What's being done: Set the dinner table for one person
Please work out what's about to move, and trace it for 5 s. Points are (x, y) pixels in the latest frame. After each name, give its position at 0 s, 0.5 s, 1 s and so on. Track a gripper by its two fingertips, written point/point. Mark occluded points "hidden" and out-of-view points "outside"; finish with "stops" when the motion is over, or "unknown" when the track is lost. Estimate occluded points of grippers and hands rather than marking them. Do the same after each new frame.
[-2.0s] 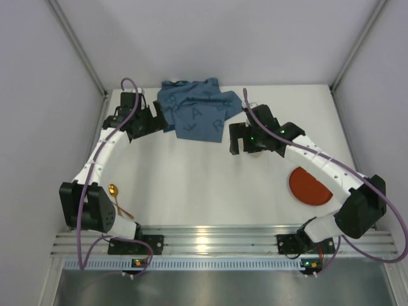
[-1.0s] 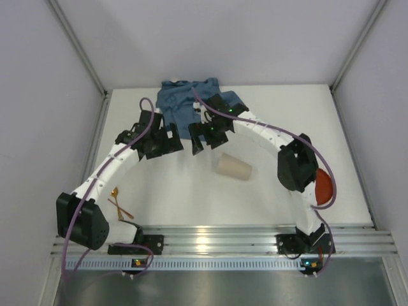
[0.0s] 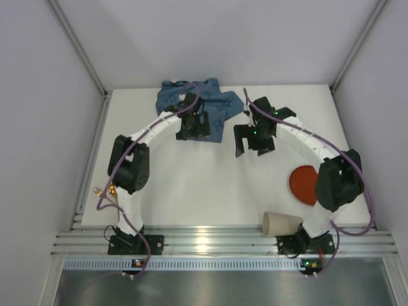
blue lettered placemat: (196, 110) (196, 110) (200, 110) (207, 115) (210, 117) (210, 117) (209, 118) (207, 123) (208, 127) (212, 124) (221, 120)
robot's left gripper: (187, 139)/(207, 136) (208, 129)/(227, 130) (215, 131)/(215, 131) (231, 143)/(252, 147) (158, 146)/(178, 138) (166, 153)/(183, 146) (182, 142)/(182, 142) (180, 148)/(180, 148) (178, 148)/(178, 148) (174, 147)/(174, 147) (159, 109)/(159, 109)
robot's right gripper: (237, 156)/(258, 154) (254, 175)/(276, 176) (260, 176)/(283, 177) (248, 169)/(270, 170) (236, 153)/(254, 156) (241, 151)/(259, 156) (242, 156)/(260, 163) (233, 145)/(247, 155) (220, 148)/(229, 154) (238, 151)/(238, 151) (286, 78)/(286, 78)

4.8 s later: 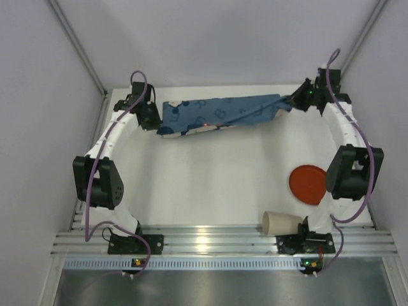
blue lettered placemat: (221, 113) (222, 134) (216, 158) (215, 164) stops
red plate: (311, 185) (311, 185) (311, 185) (311, 185) (311, 185) (311, 185) (311, 185) (311, 185) (311, 185) (306, 184) (309, 159)
robot's left gripper: (159, 128)/(159, 128) (154, 135)/(154, 135) (137, 172)/(159, 164) (145, 163)/(166, 156) (155, 140)/(173, 135) (156, 142)/(174, 137) (157, 137)/(175, 132) (163, 141)/(180, 135) (181, 150)/(198, 147) (180, 152)/(197, 150) (179, 154)/(197, 151)
robot's right gripper: (282, 102)/(282, 102) (280, 136)/(280, 136) (273, 177)/(290, 191) (275, 142)/(290, 155) (274, 135)/(284, 143) (273, 133)/(273, 133) (271, 124)/(286, 134) (314, 153)/(332, 168) (317, 186)/(331, 204) (311, 199)/(316, 208) (319, 187)/(319, 187)

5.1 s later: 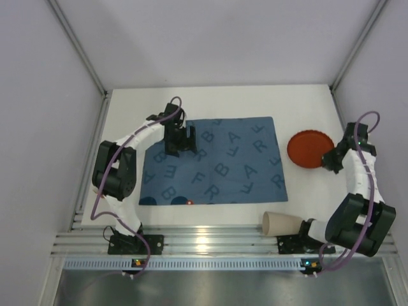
red plate: (310, 149) (259, 122) (206, 150) (208, 159) stops
beige cup: (282, 224) (282, 224) (282, 224) (282, 224) (282, 224) (282, 224) (280, 223) (264, 211) (247, 138) (247, 119) (248, 125)
robot's left gripper: (179, 155)/(197, 153) (171, 155)/(190, 151) (154, 162)/(174, 155) (152, 162)/(172, 155) (157, 162)/(177, 155) (164, 165)/(182, 159) (165, 165)/(183, 159) (165, 165)/(183, 159) (166, 155)/(185, 149) (155, 157)/(175, 150) (144, 168)/(165, 160)
robot's right gripper: (324, 165)/(324, 165) (273, 134)/(273, 134) (223, 156)/(223, 156) (218, 157)/(236, 160) (240, 169)/(262, 167) (264, 215)/(286, 211) (273, 223)/(282, 219) (273, 206)/(273, 206) (263, 133)/(264, 133) (258, 115)/(258, 115) (254, 124)/(264, 125)

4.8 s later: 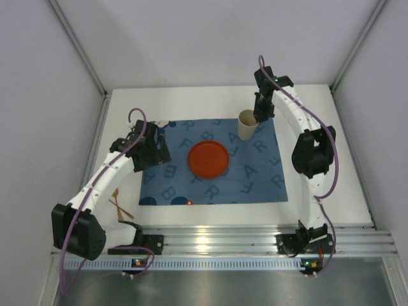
gold spoon: (116, 201) (116, 201) (116, 201) (116, 201) (113, 193) (112, 178) (112, 167) (112, 168) (111, 168) (113, 167) (126, 163)
robot's left gripper: (146, 167)/(167, 160) (127, 172)/(146, 160) (111, 191)/(127, 176) (112, 196)/(127, 181) (115, 186)/(128, 174) (112, 165)/(123, 154) (109, 149)/(121, 136) (108, 172)/(124, 159) (107, 169)/(120, 159) (112, 164)/(114, 162) (116, 160)/(116, 160)
robot's right gripper: (259, 122)/(259, 122) (250, 128)/(271, 130) (254, 131)/(277, 132) (252, 142)/(275, 142) (252, 145)/(276, 145) (252, 148)/(275, 147) (245, 149)/(268, 147) (248, 155)/(272, 153) stops

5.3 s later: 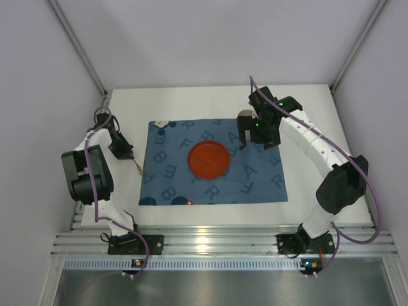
gold spoon: (134, 161) (172, 142) (199, 135) (203, 135) (242, 141) (251, 161) (250, 161) stops
copper fork: (113, 203) (113, 203) hidden hidden (113, 203) (113, 203) (113, 203) (113, 203) (113, 202) (112, 196) (107, 177)
robot's left gripper: (132, 157)/(132, 157) (170, 139)/(170, 139) (199, 132)/(199, 132) (201, 130)/(202, 130) (176, 146)/(194, 139) (121, 172)/(138, 161) (119, 182)/(136, 171) (101, 193)/(116, 178) (109, 208)/(118, 192) (106, 193)/(108, 187) (98, 178)/(98, 177)
robot's right gripper: (241, 149)/(264, 148) (209, 146)/(227, 146) (192, 149)/(207, 150) (202, 156)/(202, 156) (236, 162)/(236, 163) (249, 188)/(249, 188) (244, 175)/(245, 176) (244, 171)/(260, 176) (252, 164)/(270, 168) (257, 166)/(276, 170) (258, 163)/(277, 169)

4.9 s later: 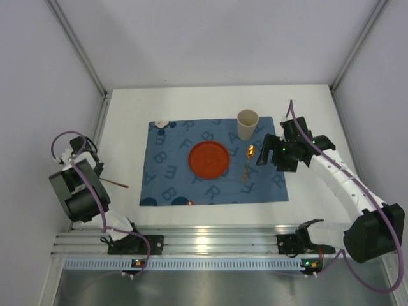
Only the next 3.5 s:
copper fork: (106, 180) (116, 157) (136, 137) (167, 147) (161, 165) (161, 169) stops
robot's left gripper: (98, 179)/(98, 179) (113, 161)/(114, 160) (134, 127)/(134, 127) (169, 136)/(169, 136) (161, 159)/(161, 159) (151, 151)/(167, 148) (154, 146)/(170, 142) (130, 161)/(147, 157)
robot's right gripper: (258, 163)/(277, 169) (257, 163)/(276, 168) (259, 164)/(278, 169) (262, 171)/(281, 176) (265, 169)/(284, 174) (263, 167)/(284, 173) (275, 152)/(297, 155) (276, 169)/(296, 173)

